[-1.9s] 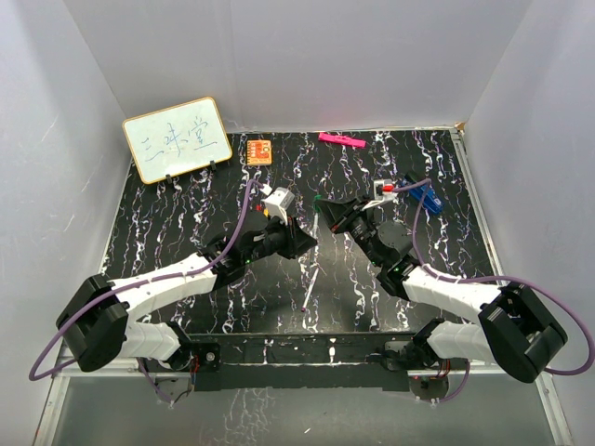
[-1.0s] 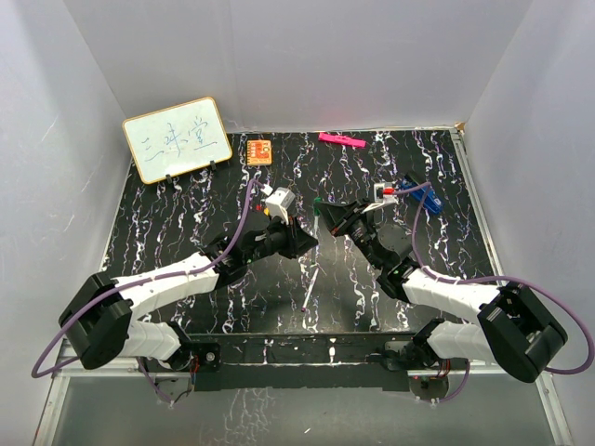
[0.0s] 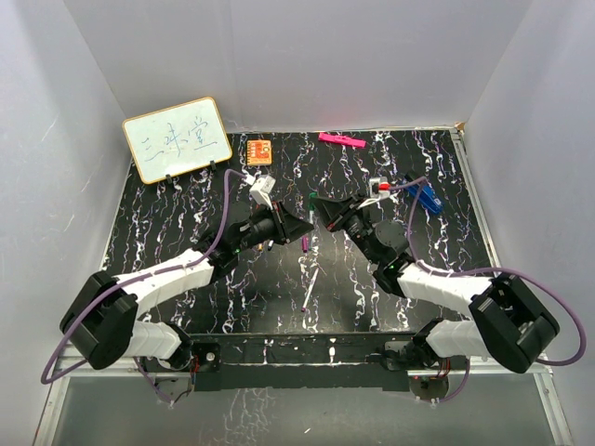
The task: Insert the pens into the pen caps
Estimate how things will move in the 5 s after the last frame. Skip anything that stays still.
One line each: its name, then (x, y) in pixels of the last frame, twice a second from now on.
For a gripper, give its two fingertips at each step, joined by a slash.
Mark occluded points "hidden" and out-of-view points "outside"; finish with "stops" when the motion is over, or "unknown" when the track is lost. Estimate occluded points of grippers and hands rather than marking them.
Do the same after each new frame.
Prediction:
white pen with green end: (311, 217) (306, 218) (303, 217) (299, 214) (280, 218) (283, 223) (286, 228) (286, 235) stops
green pen cap: (312, 200) (303, 201) (302, 200) (299, 196) (279, 201) (284, 206) (290, 211) (291, 218) stops
robot's left gripper: (310, 223)/(312, 223) (307, 223)/(310, 223) (302, 221)/(304, 222) (298, 219)/(300, 219) (278, 223)/(281, 224) (279, 224)/(282, 224) (284, 230)/(287, 231) (285, 236)/(288, 237) (282, 238)/(288, 238) (282, 231)/(290, 231) (274, 230)/(282, 231)
robot's right gripper: (312, 198)/(313, 198) (303, 201)/(305, 200) (302, 201)/(303, 201) (299, 196)/(302, 195) (304, 180)/(337, 176) (315, 192)/(350, 192) (315, 196)/(350, 196) (313, 204)/(347, 204) (316, 221)/(349, 222) (315, 253)/(339, 252) (310, 275)/(329, 272)

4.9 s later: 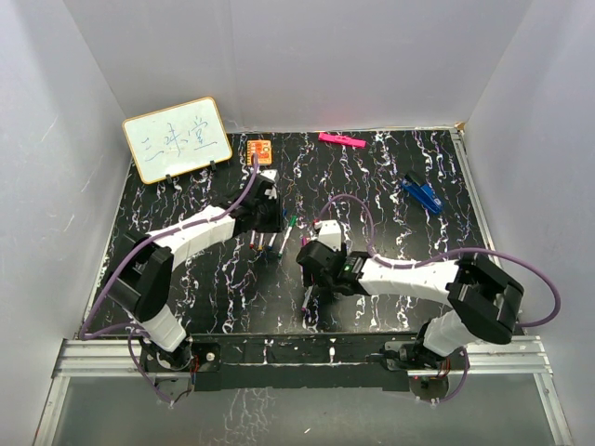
white pen with purple end: (311, 289) (312, 289) (314, 291) (322, 256) (334, 220) (328, 209) (313, 208) (310, 209) (307, 210) (294, 219) (282, 233)
robot's left gripper: (276, 228)/(284, 228) (269, 234)/(277, 234) (267, 233)/(276, 233) (268, 234)/(276, 234) (286, 232)/(294, 233) (304, 223)/(312, 227) (310, 223)/(317, 227) (312, 222)/(318, 225) (313, 226)/(315, 227) (296, 234)/(298, 235) (283, 251)/(286, 251)
robot's right gripper: (309, 274)/(330, 272) (306, 279)/(320, 277) (312, 287)/(316, 286) (316, 274)/(318, 274) (340, 215)/(342, 216) (323, 206)/(325, 206) (313, 207)/(315, 206) (310, 207)/(312, 207) (308, 208)/(312, 207) (313, 203)/(335, 203) (317, 228)/(328, 227)

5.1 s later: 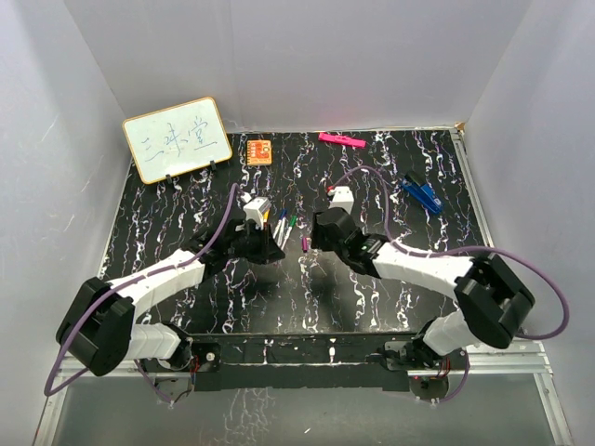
white pen with purple end: (279, 238) (281, 240) (282, 241) (283, 241) (283, 242) (283, 242) (285, 242) (308, 237) (311, 235) (314, 231) (314, 230)
purple pen cap: (304, 244) hidden hidden hidden hidden hidden hidden (325, 203) (326, 203) (321, 203) (319, 202)
robot's left gripper: (282, 254)/(284, 254) (283, 257)/(286, 258) (285, 258)/(287, 258) (284, 260)/(286, 260) (284, 260)/(287, 260) (283, 259)/(286, 260) (287, 260)/(289, 261) (310, 253)/(313, 254) (313, 253)/(315, 254) (316, 249)/(318, 251) (316, 247)/(318, 248)
robot's right gripper: (313, 233)/(326, 232) (303, 237)/(316, 236) (302, 240)/(312, 239) (302, 242)/(310, 241) (302, 241)/(309, 239) (304, 238)/(306, 238) (325, 217)/(328, 217) (327, 193)/(330, 193) (330, 192)/(332, 193) (325, 192)/(327, 193) (324, 193)/(325, 193)

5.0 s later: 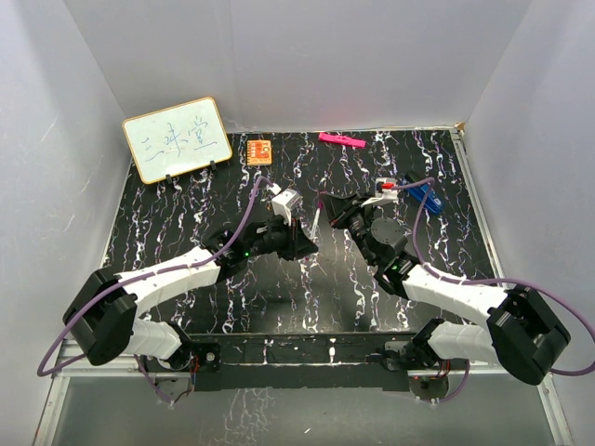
purple pen cap: (319, 202) (318, 203) (317, 205) (317, 205) (316, 207) (315, 208) (315, 209) (313, 212) (315, 207) (313, 206) (307, 204)
robot's left gripper: (316, 247)/(318, 248) (313, 254)/(316, 255) (313, 255)/(315, 256) (312, 254)/(314, 255) (312, 254)/(314, 255) (312, 253)/(314, 254) (312, 251)/(314, 252) (312, 247)/(315, 249) (317, 238)/(320, 239) (315, 236)/(317, 237) (308, 233)/(310, 234)
robot's right gripper: (323, 193)/(325, 193) (323, 193)/(325, 193) (321, 194)/(323, 195) (320, 196)/(322, 196) (318, 197)/(320, 197) (318, 197)/(320, 197) (316, 199)/(318, 199) (315, 203)/(317, 203) (316, 199)/(318, 199) (314, 199)/(316, 199) (307, 199)/(308, 199)

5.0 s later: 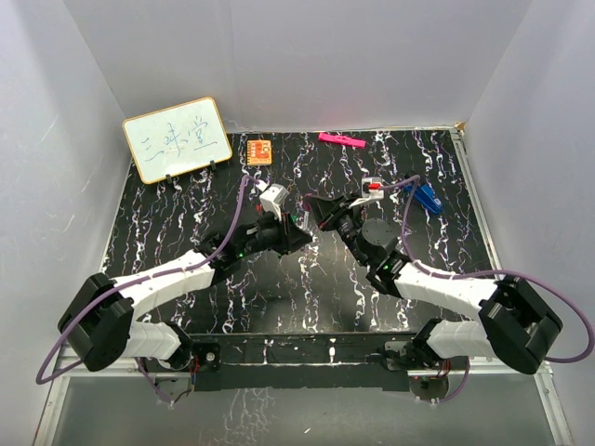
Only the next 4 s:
white pen with purple end: (304, 225) (302, 225) (299, 223) (302, 227) (302, 235) (304, 240) stops
purple pen cap: (307, 204) (304, 205) (303, 203) (307, 208) (308, 217) (312, 222) stops
robot's left gripper: (308, 233)/(311, 234) (304, 236)/(306, 237) (298, 236)/(301, 236) (302, 238)/(305, 239) (297, 248)/(303, 249) (297, 248)/(305, 249) (289, 209)/(300, 210) (209, 200)/(221, 197) (191, 208)/(206, 203)
robot's right gripper: (308, 199)/(309, 199) (305, 199)/(307, 199) (319, 191)/(345, 193) (327, 192)/(358, 196) (329, 198)/(359, 203) (330, 199)/(360, 204) (351, 188)/(381, 196) (401, 185)/(429, 201) (405, 187)/(433, 204)

